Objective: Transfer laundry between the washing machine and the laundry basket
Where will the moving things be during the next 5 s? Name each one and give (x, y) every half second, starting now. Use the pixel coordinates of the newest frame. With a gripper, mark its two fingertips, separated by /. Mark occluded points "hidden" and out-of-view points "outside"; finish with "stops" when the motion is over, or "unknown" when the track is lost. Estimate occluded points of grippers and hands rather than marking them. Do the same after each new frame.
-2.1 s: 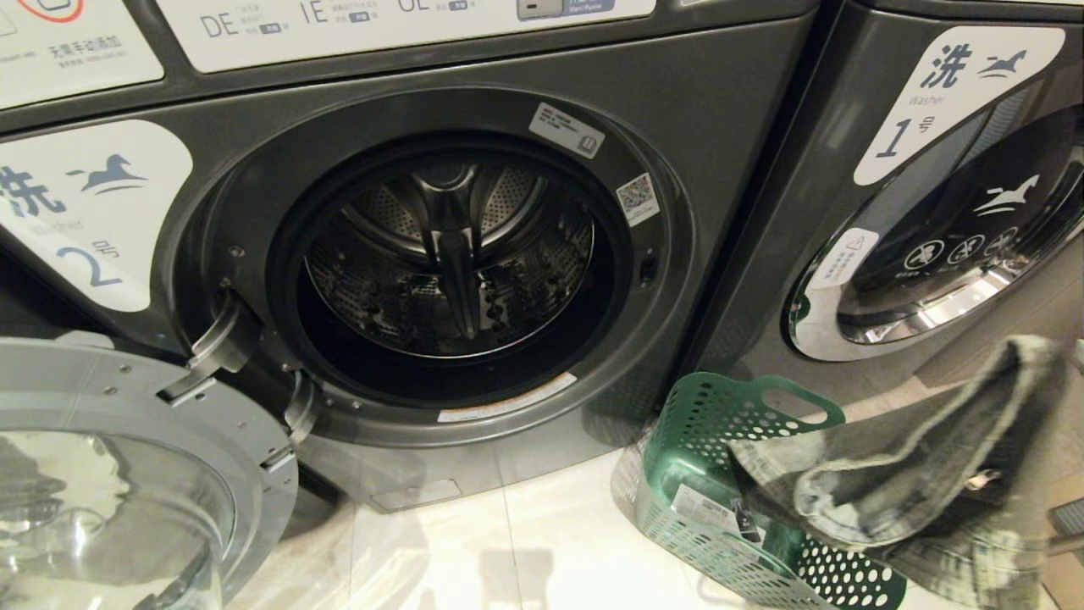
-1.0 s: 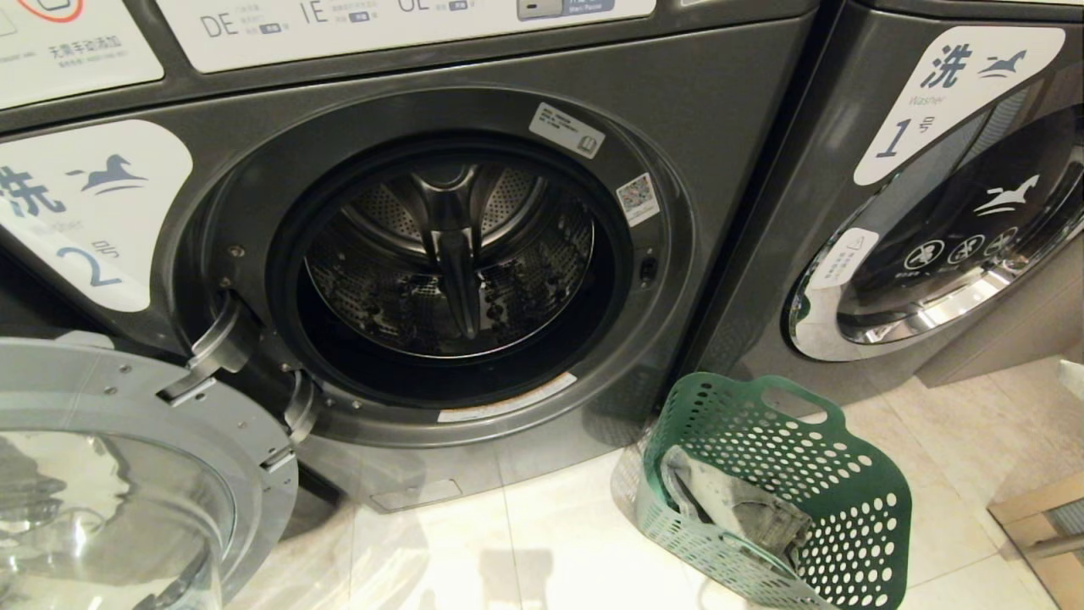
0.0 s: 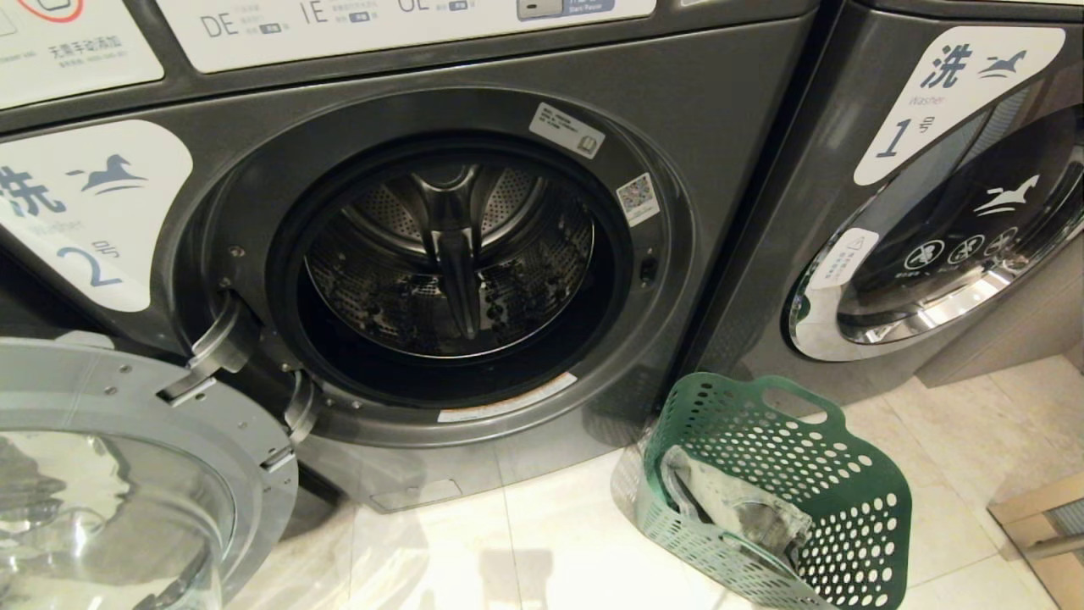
grey garment: (733, 507) (732, 516) (731, 529) (729, 547) (729, 558) (762, 576) (802, 590) (801, 570) (799, 538) stops
round glass washing machine door: (68, 522) (76, 516) (86, 510) (98, 505) (105, 502) (152, 478) (217, 439) (236, 412) (268, 358) stops

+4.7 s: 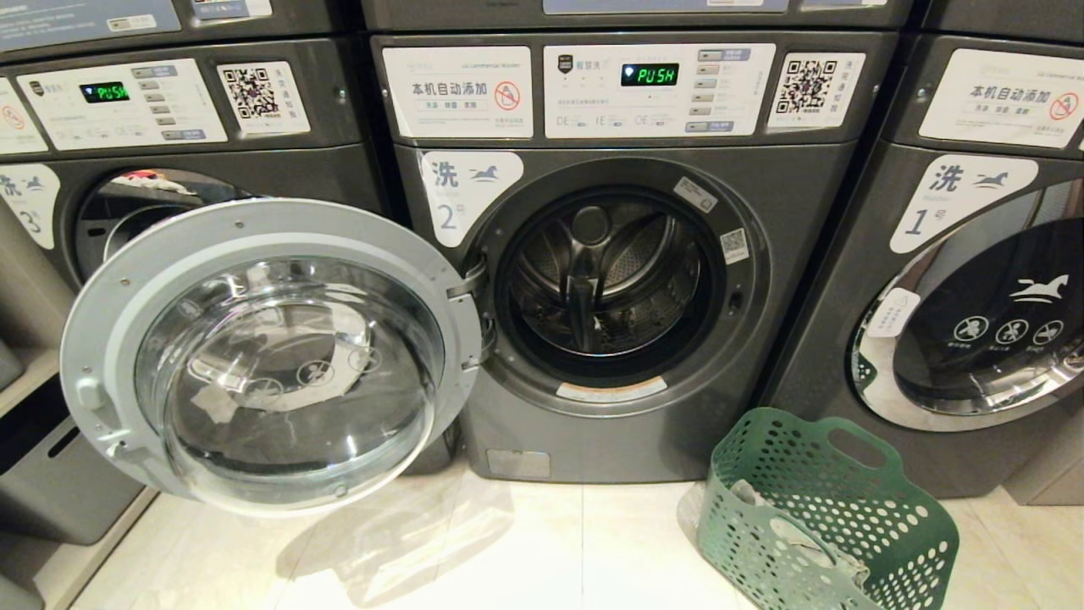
round glass washing machine door: (271, 354) (271, 354) (271, 354) (269, 354) (269, 354) (268, 359) (297, 394) (337, 428) (412, 441) (464, 441) (541, 416)
robot's left gripper: outside outside (16, 91)/(21, 90) (108, 166)/(112, 165) (147, 211)/(150, 210) (173, 239)/(176, 238) (203, 275)/(205, 274) (264, 266)/(267, 264) (309, 262)/(313, 260) (339, 316)/(342, 314) (462, 326)/(465, 325)

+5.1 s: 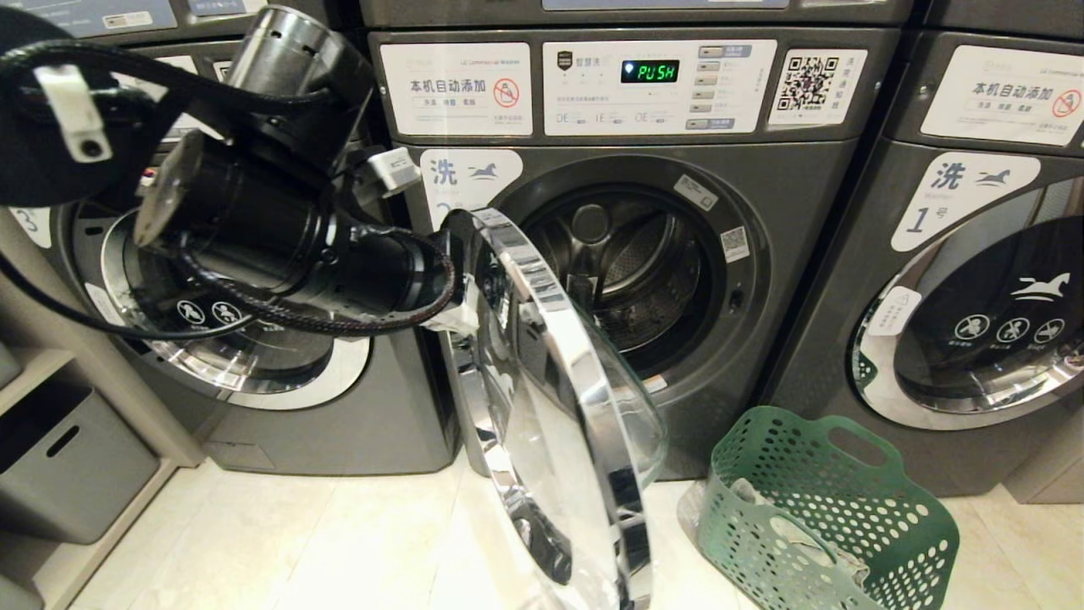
round glass washing machine door: (552, 412) (612, 359) (621, 335) (625, 313) (623, 308) (617, 293) (615, 289) stops
robot's left gripper: (476, 322)/(479, 321) (588, 180)/(591, 179) outside outside outside outside outside outside outside outside outside
robot's right gripper: outside outside outside (859, 353)/(862, 353) (763, 346)/(765, 346) (728, 316)/(730, 315) (739, 312)/(741, 312) (756, 298)/(758, 298) (761, 284)/(764, 284) (758, 294)/(760, 294) (748, 292)/(750, 292)

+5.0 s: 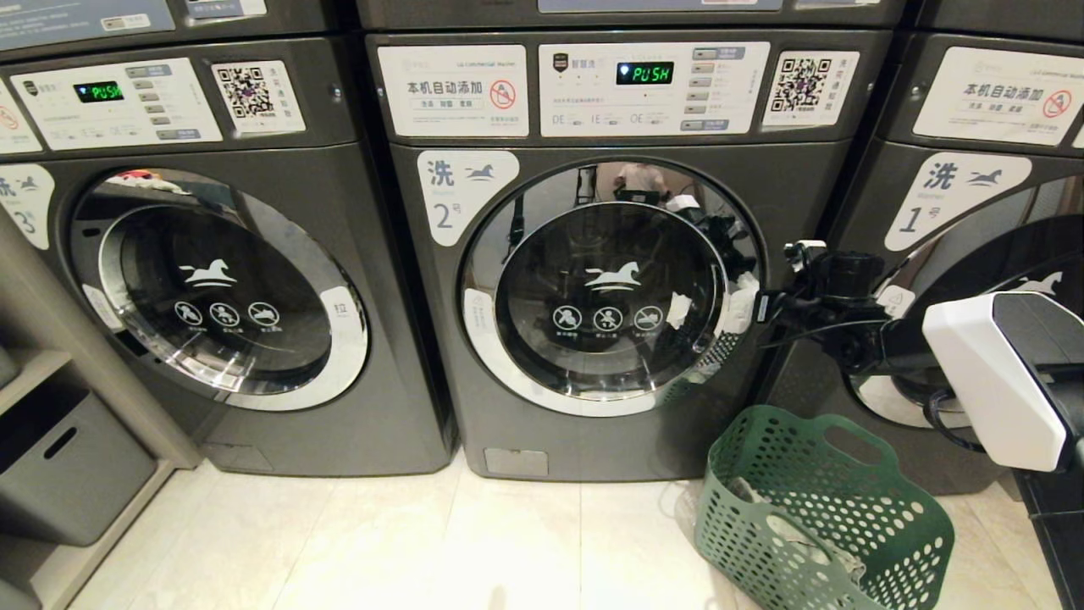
robot's left gripper: outside outside outside outside outside outside outside outside (245, 261)/(248, 261) (252, 371)/(255, 371) (161, 513)/(164, 513)
robot's right gripper: (748, 292)/(750, 292) (736, 294)/(738, 294) (737, 300)/(739, 300) (751, 315)/(753, 315) (751, 299)/(753, 299) (746, 294)/(748, 294) (754, 313)/(756, 313) (820, 378)/(822, 378) (960, 563)/(963, 561) outside outside

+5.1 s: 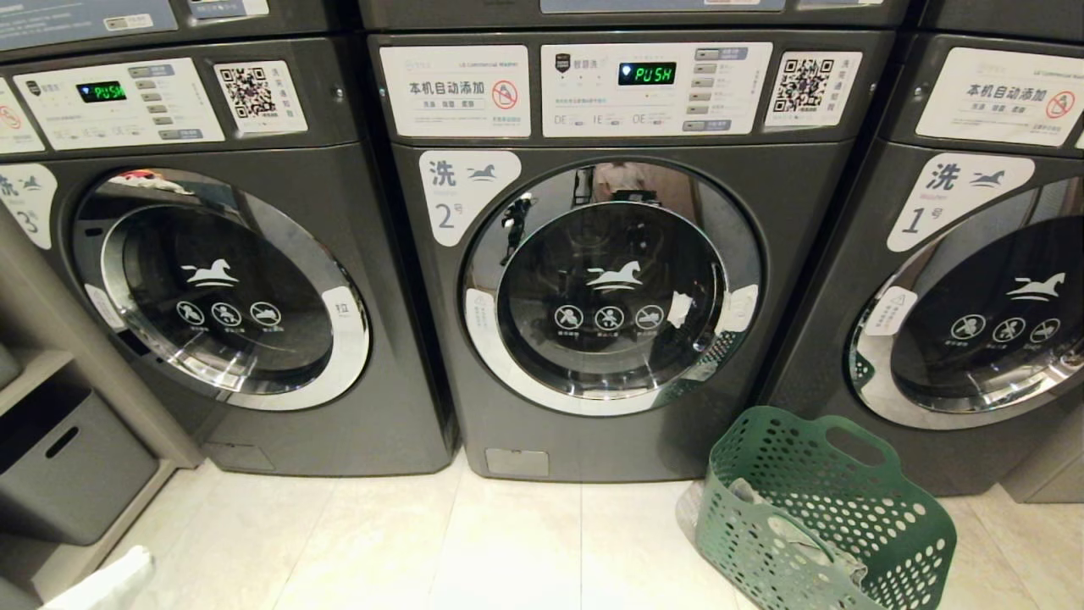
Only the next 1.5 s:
robot's left gripper: (151, 554)/(155, 554) outside outside outside

